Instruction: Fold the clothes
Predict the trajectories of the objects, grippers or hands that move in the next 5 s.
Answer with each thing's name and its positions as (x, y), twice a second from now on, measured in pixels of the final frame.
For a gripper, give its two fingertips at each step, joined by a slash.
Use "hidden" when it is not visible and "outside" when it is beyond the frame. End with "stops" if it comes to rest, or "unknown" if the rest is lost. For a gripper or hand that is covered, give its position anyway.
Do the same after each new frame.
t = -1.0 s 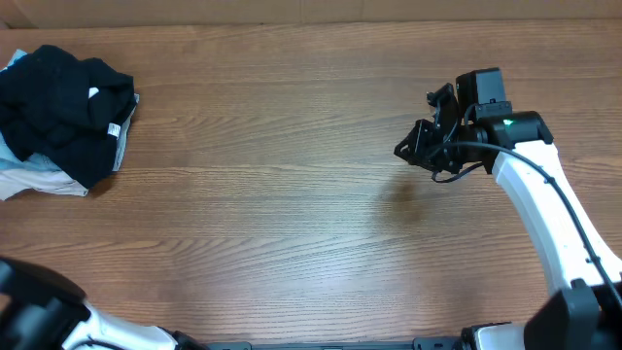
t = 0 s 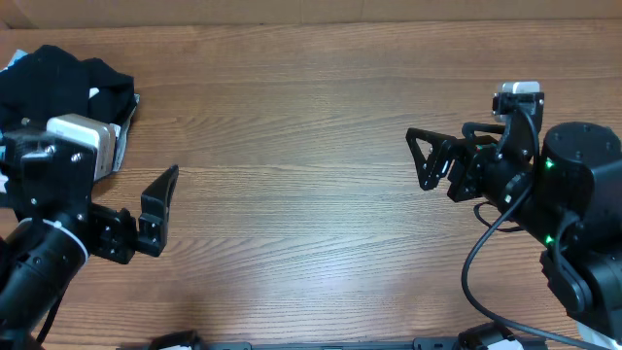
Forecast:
robot's left gripper: (89, 141)/(172, 167) (88, 140)/(172, 165) (87, 140)/(171, 165) (87, 140)/(171, 165) (87, 140)/(171, 165) (87, 140)/(171, 165) (82, 107)/(170, 138) (113, 137)/(186, 148) (151, 201)/(210, 207) (176, 201)/(229, 209) (178, 203)/(230, 211)
robot's right gripper: (408, 135)/(462, 127) (418, 127)/(476, 121) (489, 162)/(555, 161) (452, 197)/(506, 192) (448, 200)/(499, 195) stops

